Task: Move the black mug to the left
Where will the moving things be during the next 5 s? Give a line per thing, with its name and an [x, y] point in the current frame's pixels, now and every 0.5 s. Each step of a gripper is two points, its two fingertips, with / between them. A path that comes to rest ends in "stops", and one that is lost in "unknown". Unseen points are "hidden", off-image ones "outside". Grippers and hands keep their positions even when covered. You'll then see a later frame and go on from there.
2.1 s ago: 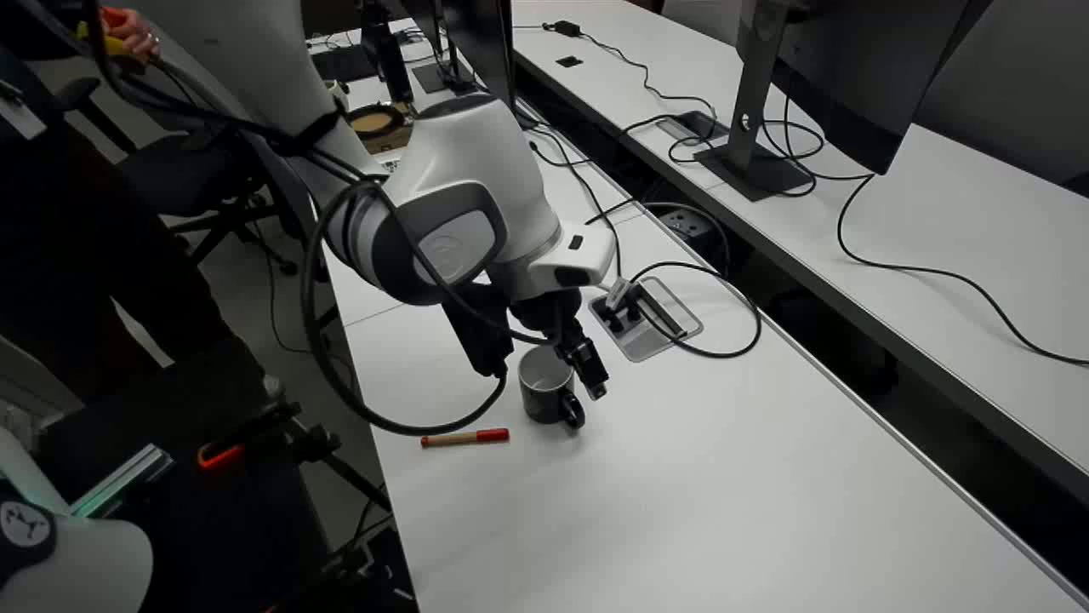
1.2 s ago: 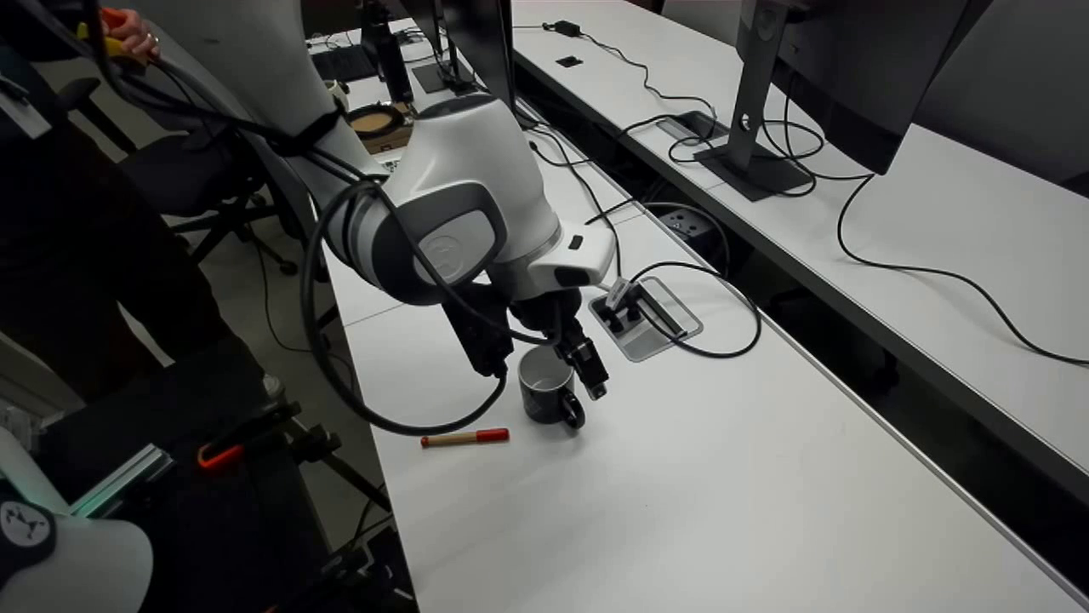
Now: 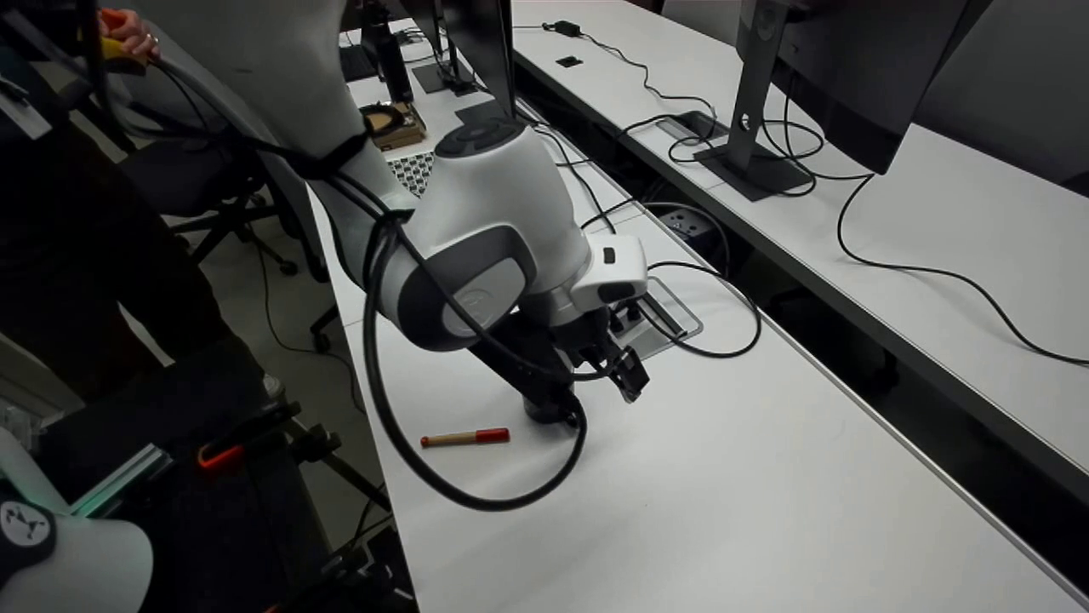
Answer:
gripper: [631, 394]/[582, 363] [639, 401]/[578, 386] [630, 405]/[565, 404] [635, 387]/[571, 392] [636, 378]/[575, 400] [626, 383]/[570, 413] [611, 388]/[558, 421] [598, 383]/[548, 418] [589, 398]/[562, 417] [580, 408]/[571, 415] [580, 407]/[571, 414]

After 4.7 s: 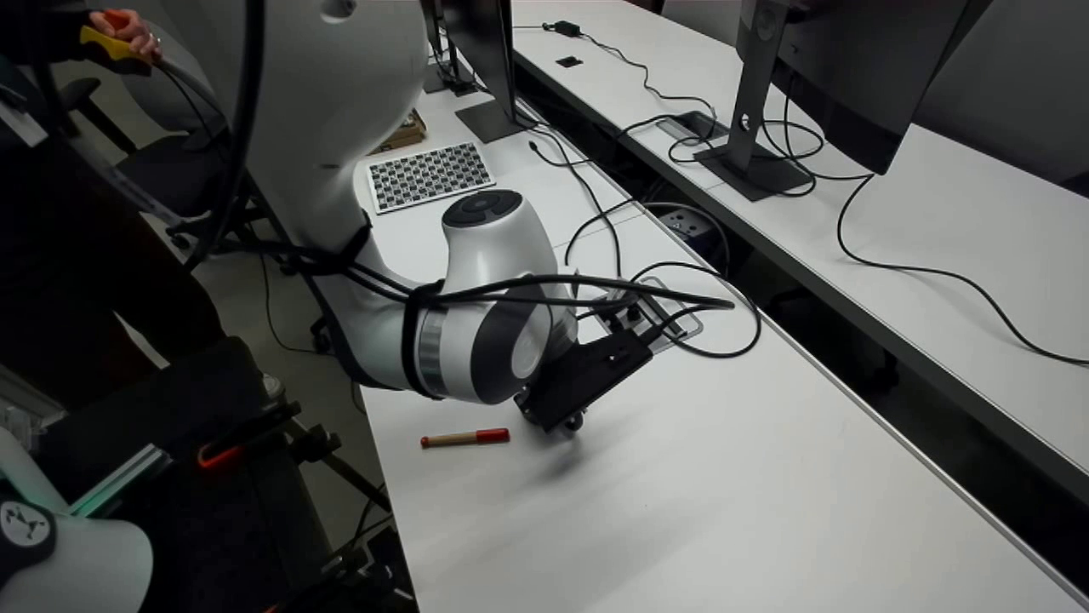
black mug: [550, 388] [547, 381] [539, 357] [526, 331] [506, 318] [479, 311] [455, 306] [449, 310] stops
gripper: [580, 408]/[571, 415] [578, 402]/[569, 408] [568, 364]/[559, 369] [556, 331]/[547, 337] [535, 316]/[527, 322] [511, 307]/[504, 313] [485, 300]/[479, 306] [484, 300]/[477, 308] [496, 287]/[471, 314] [532, 273]/[500, 310] [610, 246]/[577, 292]

